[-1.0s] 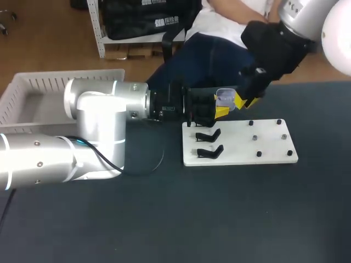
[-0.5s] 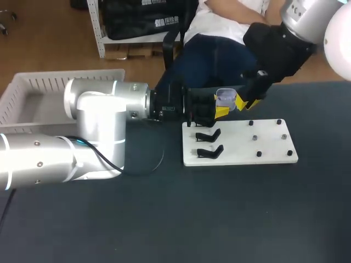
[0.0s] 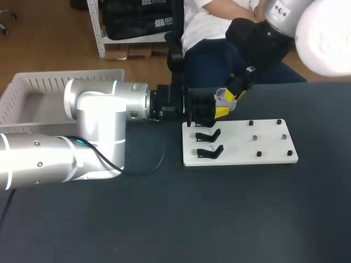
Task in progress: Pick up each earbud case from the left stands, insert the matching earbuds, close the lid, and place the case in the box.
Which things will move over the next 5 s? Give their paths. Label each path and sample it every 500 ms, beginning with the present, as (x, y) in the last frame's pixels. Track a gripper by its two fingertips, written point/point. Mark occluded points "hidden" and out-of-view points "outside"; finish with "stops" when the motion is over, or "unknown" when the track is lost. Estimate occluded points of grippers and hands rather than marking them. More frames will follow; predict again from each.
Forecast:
robot's right gripper: (230, 100)/(234, 98) (224, 95)/(228, 93) (224, 97)/(227, 94) (224, 96)/(228, 94) (224, 96)/(228, 94) (224, 97)/(227, 95) (222, 99)/(226, 97) (222, 100)/(225, 97) (219, 101)/(227, 95) (220, 100)/(229, 94) (225, 82)/(236, 75)

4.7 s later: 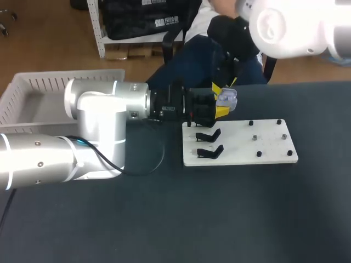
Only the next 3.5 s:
lavender earbud case: (227, 100) (227, 100) (227, 100) (227, 102) (218, 94) (177, 74) (119, 74) (95, 88)
robot's left gripper: (227, 103)/(228, 109) (227, 103)/(228, 109) (227, 103)/(228, 109) (227, 103)/(228, 109) (227, 102)/(228, 108) (180, 73)/(182, 79) (114, 70)/(117, 76) (88, 91)/(92, 95)
robot's right gripper: (218, 92)/(227, 85) (230, 83)/(240, 77) (223, 87)/(234, 82) (221, 92)/(234, 87) (232, 82)/(254, 76) (253, 95)/(280, 88) (256, 109)/(284, 101) (248, 117)/(276, 108)

